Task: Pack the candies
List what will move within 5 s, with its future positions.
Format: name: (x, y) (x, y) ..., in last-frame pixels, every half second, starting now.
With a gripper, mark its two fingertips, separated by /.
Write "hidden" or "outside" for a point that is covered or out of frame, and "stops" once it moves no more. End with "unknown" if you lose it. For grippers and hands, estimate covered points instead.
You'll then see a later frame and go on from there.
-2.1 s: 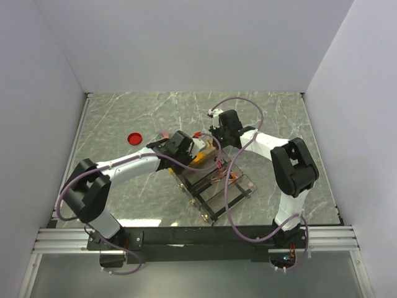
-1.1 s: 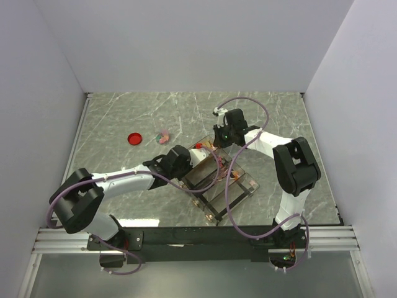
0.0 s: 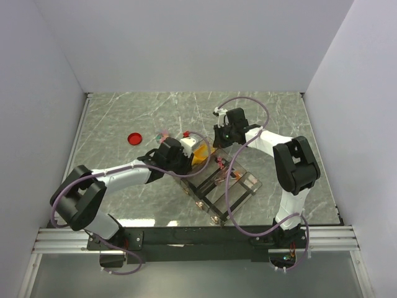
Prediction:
yellow plastic scoop: (195, 157) (197, 157) (197, 156) (197, 156) (197, 155) (197, 154) (176, 137) (152, 128) (144, 128) stops
robot's left gripper: (188, 166)/(192, 169) (188, 165)/(191, 168) (185, 167)/(188, 170) (185, 167)/(188, 171) (186, 166)/(189, 169) (183, 165)/(186, 169) (163, 152)/(167, 155) (136, 141)/(141, 144) (134, 139)/(138, 142) (133, 138)/(137, 142) (129, 136)/(133, 139)
robot's right gripper: (213, 146)/(213, 146) (214, 145)/(214, 145) (212, 146)/(212, 146) (212, 148)/(215, 147) (212, 141)/(221, 138) (219, 136)/(232, 133) (223, 144)/(241, 141) (219, 147)/(237, 143) stops

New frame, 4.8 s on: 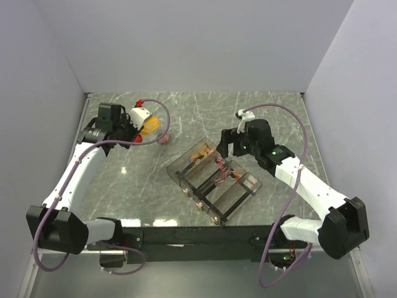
yellow plastic scoop: (145, 129) (144, 130) (146, 130) (148, 130) (151, 130) (153, 128) (149, 124) (155, 127) (181, 149) (189, 160) (192, 161)
robot's left gripper: (131, 135)/(135, 139) (129, 136)/(132, 139) (130, 134)/(133, 137) (130, 132)/(133, 136) (132, 130)/(135, 134) (132, 129)/(135, 134) (133, 127)/(135, 131) (133, 132)/(136, 137) (163, 159)/(166, 164) (173, 169)/(175, 173) (174, 168)/(176, 173)
robot's right gripper: (217, 148)/(235, 143) (218, 147)/(236, 142) (218, 147)/(237, 142) (218, 147)/(237, 142) (218, 147)/(237, 142) (218, 147)/(237, 142) (218, 147)/(237, 142) (214, 150)/(231, 144) (209, 153)/(222, 146) (209, 152)/(220, 151) (205, 154)/(207, 154)

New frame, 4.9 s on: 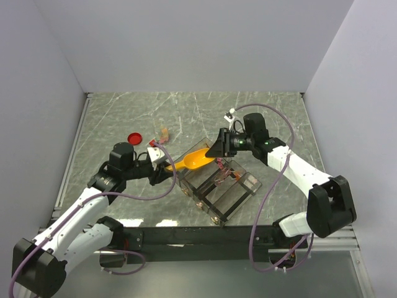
yellow plastic scoop: (192, 161) (192, 161) (191, 160) (192, 163) (193, 166) (194, 167) (194, 168) (194, 169) (189, 167) (178, 165) (173, 164)
robot's left gripper: (174, 168)/(176, 173) (174, 166)/(178, 177) (176, 163)/(180, 176) (176, 166)/(180, 178) (173, 166)/(178, 183) (175, 170)/(178, 179) (177, 174)/(179, 180) (177, 176)/(178, 180) (175, 173)/(177, 177) (166, 165)/(169, 168) (162, 166)/(165, 169)
robot's right gripper: (206, 154)/(209, 154) (204, 154)/(205, 154) (204, 154)/(204, 154) (205, 158)/(205, 158) (206, 161)/(207, 162) (206, 161)/(206, 161) (206, 162)/(206, 162) (205, 164)/(206, 164) (207, 158)/(211, 158) (217, 140)/(223, 139) (213, 144)/(214, 144)

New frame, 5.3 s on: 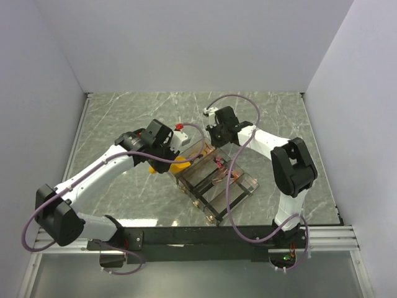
yellow plastic scoop: (174, 165) (175, 164) (185, 158) (191, 156) (195, 158) (196, 157) (194, 157) (190, 157) (188, 151) (174, 140) (152, 130)
robot's left gripper: (164, 166)/(168, 170) (167, 163)/(170, 167) (177, 158)/(180, 161) (180, 160)/(182, 164) (185, 158)/(186, 162) (187, 161)/(189, 164) (184, 161)/(187, 164) (181, 162)/(184, 166) (180, 157)/(183, 161) (161, 149)/(164, 152) (138, 137)/(142, 140)
robot's right gripper: (212, 144)/(212, 144) (212, 144)/(212, 144) (212, 144)/(212, 144) (214, 142)/(214, 142) (212, 143)/(212, 143) (215, 143)/(215, 143) (214, 143)/(214, 143) (213, 145)/(215, 144) (216, 136)/(227, 132) (219, 144)/(234, 141) (216, 148)/(232, 144)

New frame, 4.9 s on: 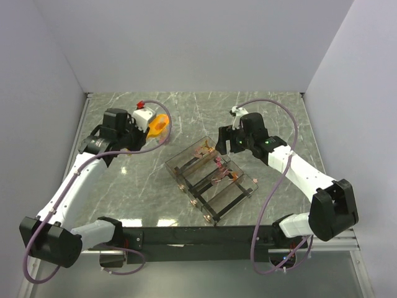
yellow plastic scoop: (153, 130) (146, 131) (143, 132) (144, 132) (148, 132) hidden hidden hidden hidden hidden (174, 153)
robot's left gripper: (141, 140)/(145, 142) (132, 138)/(136, 141) (131, 135)/(135, 138) (134, 133)/(137, 137) (135, 132)/(138, 136) (135, 132)/(138, 136) (136, 130)/(139, 134) (137, 127)/(139, 132) (145, 133)/(148, 138) (164, 162)/(167, 166) (163, 162)/(166, 166)

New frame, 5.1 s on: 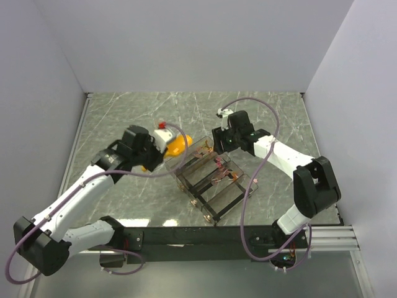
yellow plastic scoop: (171, 149) (151, 124) hidden hidden hidden hidden (161, 128) (167, 139) (178, 160) (179, 164) (175, 160)
robot's left gripper: (159, 157)/(162, 161) (136, 129)/(140, 133) (136, 131)/(140, 135) (138, 130)/(140, 135) (140, 128)/(141, 133) (144, 128)/(145, 133) (142, 128)/(143, 133) (154, 140)/(158, 144) (167, 165)/(171, 168) (168, 170)/(172, 174) (162, 158)/(163, 162)
robot's right gripper: (215, 149)/(225, 145) (213, 146)/(226, 141) (213, 146)/(226, 140) (213, 146)/(226, 140) (213, 145)/(226, 140) (213, 145)/(227, 140) (213, 145)/(227, 140) (213, 147)/(224, 142) (210, 143)/(216, 140) (212, 142)/(212, 142) (212, 142)/(212, 142)

